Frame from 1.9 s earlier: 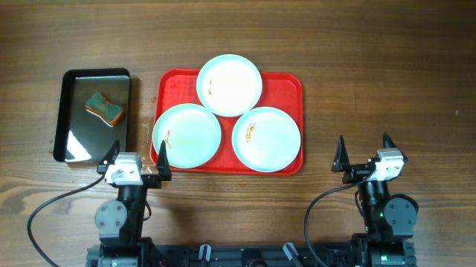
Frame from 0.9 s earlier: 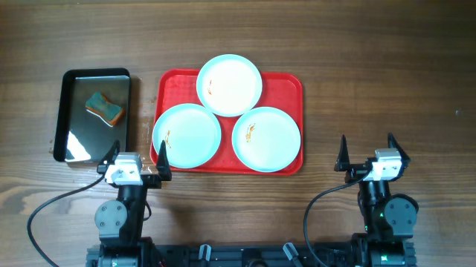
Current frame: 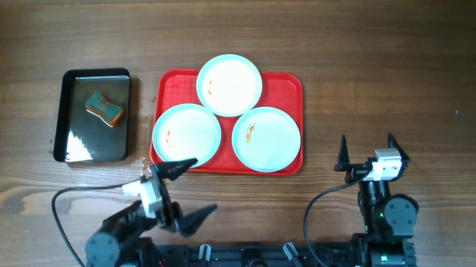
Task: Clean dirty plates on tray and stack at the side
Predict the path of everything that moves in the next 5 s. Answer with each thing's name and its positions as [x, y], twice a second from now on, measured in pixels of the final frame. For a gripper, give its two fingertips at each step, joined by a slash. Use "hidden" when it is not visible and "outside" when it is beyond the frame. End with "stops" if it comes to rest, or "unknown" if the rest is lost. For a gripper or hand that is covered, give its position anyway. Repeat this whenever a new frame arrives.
green and orange sponge: [105, 109] [105, 109] [105, 109] [106, 111] [108, 115] [109, 115] [109, 116] [109, 116] [110, 116] [110, 117] [85, 80]
left gripper: [197, 160]/[216, 206] [147, 121]/[166, 139] [117, 96]/[110, 113] [115, 100]/[93, 120] [118, 108]/[98, 125] [114, 98]/[92, 116] [118, 106]/[96, 124] [119, 107]/[98, 127] [120, 105]/[98, 126] [120, 108]/[100, 126] [92, 74]/[78, 88]

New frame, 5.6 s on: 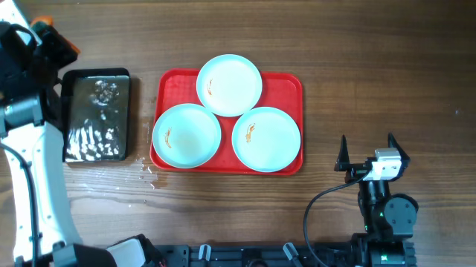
green and orange sponge: [55, 36] [65, 49] [74, 76] [80, 69] [150, 93] [205, 138] [194, 137] [190, 137] [206, 140] [208, 140] [204, 140]
left gripper: [59, 33]/[51, 42] [68, 47]/[61, 55] [79, 73]/[71, 80] [83, 67]/[75, 75] [151, 91]/[144, 99] [211, 133]/[197, 140] [201, 133]/[187, 141] [197, 133]/[183, 142] [212, 136]/[198, 144] [215, 137]/[201, 144] [211, 136]/[197, 144]
right gripper: [344, 134]/[390, 133] [344, 134]/[390, 133] [344, 134]/[390, 133] [344, 134]/[390, 133] [344, 134]/[390, 133] [344, 134]/[390, 133] [344, 134]/[390, 133] [344, 134]/[390, 133] [344, 134]/[390, 133] [322, 150]/[355, 139] [304, 141]/[321, 130]

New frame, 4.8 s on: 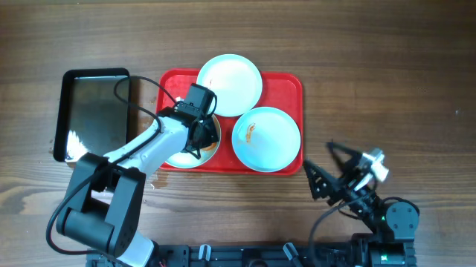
green and orange sponge: [207, 140] [199, 139] [195, 138] [191, 138] [187, 137] [191, 143] [193, 136] [190, 131] [165, 150] [195, 131] [161, 154]
left gripper: [214, 136]/[201, 144] [205, 134]/[192, 143] [201, 134]/[188, 143] [196, 133]/[184, 143] [191, 133]/[180, 142] [196, 138]/[184, 148] [198, 132]/[186, 141] [197, 126]/[184, 135] [172, 147]/[158, 151] [201, 126]/[188, 136] [167, 151]/[154, 154]
right gripper: [305, 161]/[329, 144] [303, 112]/[309, 108] [274, 118]/[280, 115] [244, 123]/[251, 122] [214, 129]/[222, 128] stops

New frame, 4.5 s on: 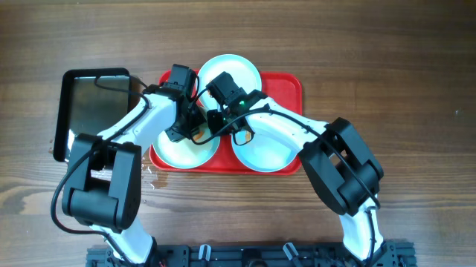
green and orange sponge: [195, 131] [161, 154] hidden hidden hidden hidden hidden hidden hidden hidden hidden
light blue plate: [186, 136] [185, 136] [193, 113] [202, 98] [205, 108] [199, 114] [278, 107] [352, 101] stops
light blue plate: [228, 85] [228, 85] [228, 85] [228, 85] [228, 85] [228, 85] [228, 85] [228, 85] [228, 85] [221, 90] [200, 113]
left gripper: [201, 126]/[188, 136] [167, 151]/[154, 154] [160, 144]/[147, 150] [155, 138]/[142, 147] [155, 138]/[142, 147] [155, 138]/[142, 147] [155, 136]/[143, 146] [158, 135]/[145, 144] [171, 132]/[159, 143] [173, 134]/[160, 144] [173, 137]/[160, 146]
right gripper: [213, 128]/[220, 128] [213, 128]/[219, 128] [217, 115]/[223, 113] [223, 107]/[228, 104] [225, 123]/[230, 119] [223, 121]/[228, 117] [297, 111]/[306, 113] [355, 99]/[368, 107] [255, 81]/[264, 83] [247, 90]/[256, 90] [228, 108]/[235, 107]

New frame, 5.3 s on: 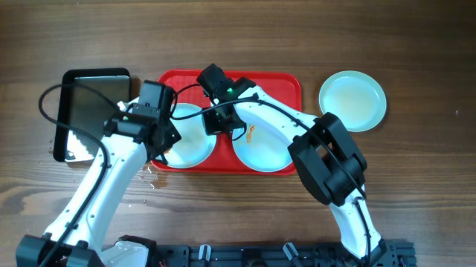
green and orange sponge: [164, 148] [182, 141] [180, 136] [195, 132] [165, 131] [156, 144] [156, 147] [157, 147] [158, 146] [162, 144] [163, 144]
light blue plate: [183, 136] [192, 128] [192, 126] [191, 128] [186, 126] [217, 83] [254, 78] [293, 83] [355, 84] [352, 101] [352, 101]
left gripper: [173, 140]/[159, 150] [188, 137]/[176, 147] [186, 132]/[174, 141] [200, 127]/[188, 136] [172, 128]/[159, 136] [163, 139]/[150, 149] [162, 141]/[150, 151] [163, 141]/[151, 151] [164, 140]/[152, 150] [167, 138]/[155, 148] [168, 138]/[156, 148]
right gripper: [210, 128]/[216, 127] [217, 122]/[224, 121] [218, 120]/[224, 120] [216, 122]/[223, 121] [212, 123]/[219, 122] [237, 90]/[243, 87] [271, 82]/[277, 78] [308, 80]/[314, 77] [376, 82]/[386, 87] [334, 109]/[347, 114] [291, 129]/[300, 129]

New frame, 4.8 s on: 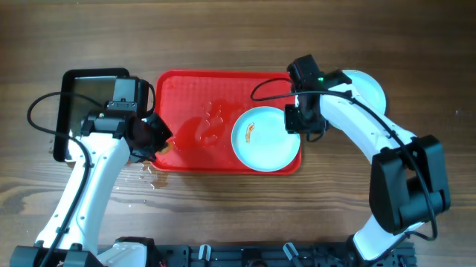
green and orange sponge: [163, 144] [163, 144] [179, 140] [197, 135] [219, 129] [222, 135] [207, 142] [212, 133] [210, 140] hidden [184, 135]
light blue plate: [266, 139] [263, 139] [231, 143] [216, 144] [224, 139] [220, 138] [215, 138] [213, 138] [213, 138] [214, 138] [266, 86]
left gripper: [168, 138]/[156, 148] [168, 138]/[156, 148] [184, 134]/[172, 145] [201, 129]/[192, 141] [220, 122]/[216, 137] [225, 128]/[217, 140] [214, 138]/[201, 145] [219, 129]/[205, 137] [217, 136]/[204, 143] [186, 129]/[173, 136] [191, 130]/[178, 139]
right gripper: [291, 127]/[302, 127] [290, 133]/[297, 133] [259, 139]/[266, 139] [243, 141]/[250, 140] [249, 136]/[256, 135] [245, 134]/[252, 133] [240, 133]/[247, 133] [238, 134]/[245, 133] [238, 134]/[245, 133] [239, 134]/[246, 133] [288, 96]/[294, 92]

